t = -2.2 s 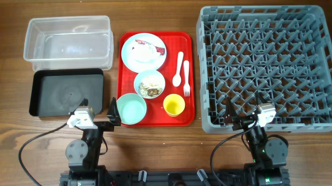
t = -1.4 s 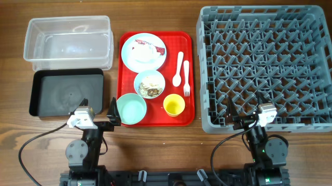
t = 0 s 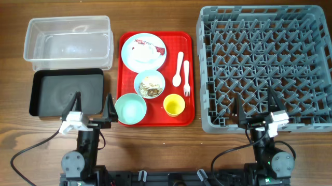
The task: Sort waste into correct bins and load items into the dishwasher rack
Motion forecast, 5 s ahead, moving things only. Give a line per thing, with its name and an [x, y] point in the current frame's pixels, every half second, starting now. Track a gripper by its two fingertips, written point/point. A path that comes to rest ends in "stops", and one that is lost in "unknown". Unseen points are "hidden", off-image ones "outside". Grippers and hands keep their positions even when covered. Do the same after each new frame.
crumpled white napkin: [144, 53] [144, 53] [144, 53] [144, 53] [144, 53] [144, 53] [145, 53] [147, 53] [123, 50] [100, 47] [76, 43]
robot's left gripper: [79, 92]/[108, 93] [79, 89]/[107, 89] [92, 46]/[123, 51] [132, 25]/[158, 29] [136, 46]/[159, 45] [138, 47]/[160, 43] [139, 51]/[157, 48] [147, 51]/[147, 51] [137, 44]/[137, 44] [94, 26]/[95, 26] [77, 33]/[101, 28]
robot's right gripper: [237, 93]/[267, 87] [237, 88]/[272, 77] [229, 51]/[261, 41] [221, 45]/[249, 37] [218, 55]/[245, 47] [217, 57]/[242, 50] [217, 58]/[242, 51] stops

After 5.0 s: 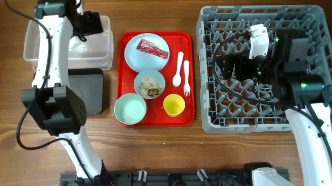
crumpled white napkin: [76, 43] [98, 53] [98, 53] [98, 53] [98, 53] [98, 53] hidden hidden [98, 53] [98, 53] hidden
red wrapper: [153, 49] [153, 49] [153, 49] [153, 49] [153, 51] [153, 52] [140, 51] [130, 43] [96, 43] [82, 48] [81, 51]
robot's left gripper: [77, 33]/[101, 28] [96, 30]/[119, 28] [138, 36]/[156, 32] [148, 50]/[164, 46] [145, 53]/[159, 49] [146, 55]/[156, 53] [145, 55]/[145, 55] [128, 35]/[128, 35] [82, 31]/[82, 31] [71, 42]/[91, 32] [123, 55]/[143, 54]

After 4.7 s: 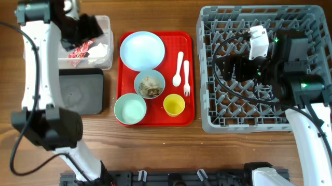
light blue bowl: [149, 84] [149, 84] [149, 84] [149, 84] [149, 84] [126, 85] [96, 85] [73, 88] [68, 88] [65, 86] [70, 80]
rice and food scraps: [150, 87] [150, 87] [150, 87] [150, 87] [150, 87] [125, 88] [94, 89] [70, 94] [67, 101] stops
robot's left gripper: [86, 44]/[105, 35] [143, 58]/[161, 58] [163, 79]/[174, 78] [162, 83]/[165, 82] [162, 84]/[162, 84] [160, 78]/[160, 78] [110, 75]/[110, 75] [75, 79]/[75, 79] [62, 81]/[62, 81] [56, 78]/[56, 78] [59, 76]/[59, 76]

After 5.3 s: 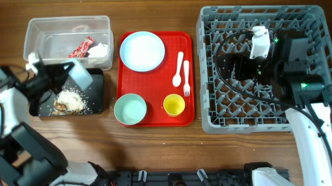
light blue bowl: [78, 74] [127, 68] [153, 83] [154, 86] [154, 86] [154, 86] hidden hidden hidden [154, 86] [154, 86]
yellow cup: [174, 105] [174, 105] [174, 105] [174, 105] [174, 105] [174, 105] [175, 103] [176, 101] [176, 92] [170, 73] [166, 65]
robot's left gripper: [75, 64]/[75, 64] [150, 58]/[150, 58] [168, 86]/[168, 86] [162, 86]/[171, 88] [159, 77]/[174, 80] [165, 93]/[177, 94] [163, 99]/[172, 99] [164, 98]/[169, 99] [170, 100]/[170, 100] [159, 72]/[159, 72] [159, 67]/[159, 67]
robot's right gripper: [217, 59]/[241, 56] [217, 60]/[241, 56] [217, 62]/[241, 59] [217, 62]/[241, 59] [217, 63]/[241, 61] [216, 64]/[241, 61] [216, 64]/[241, 61] [216, 64]/[241, 61] [216, 63]/[241, 61] [202, 62]/[217, 52] [181, 76]/[185, 58]

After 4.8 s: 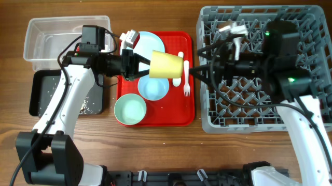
light blue bowl: [154, 86] [154, 86] [154, 86] [154, 86] [154, 86] [154, 86] [154, 86] [153, 86] [153, 86] [155, 83] [161, 74]
yellow cup: [166, 65] [165, 66] [168, 63] [202, 84] [228, 104] [224, 105] stops
robot's left gripper: [159, 67]/[159, 67] [160, 68]/[160, 68] [161, 70]/[161, 67] [149, 73]/[156, 70] [132, 79]/[144, 76] [131, 80]/[143, 76] [131, 80]/[143, 76] [128, 79]/[140, 75] [98, 81]/[119, 73] [96, 82]/[119, 73] [96, 82]/[119, 73]
robot's right gripper: [189, 72]/[195, 54] [165, 78]/[168, 63] [165, 72]/[170, 64] [210, 79]/[223, 81] [221, 104]/[237, 107] [214, 106]/[236, 109] [214, 95]/[233, 98] [191, 64]/[210, 64] [170, 86]/[180, 85] [162, 85]/[173, 84] [165, 87]/[169, 87]

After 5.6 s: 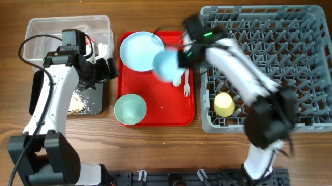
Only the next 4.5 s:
light blue bowl: [169, 65] [227, 7] hidden hidden [229, 18] [223, 26] [217, 36] [214, 39] stops
robot's right gripper: [184, 64]/[184, 64] [254, 12]/[254, 12] [251, 3]/[251, 3] [247, 4]/[247, 4] [238, 13]/[238, 13] [217, 25]/[224, 19] [193, 31]/[212, 18] [159, 50]/[180, 44] [145, 102]/[160, 103] [144, 110]/[149, 111]

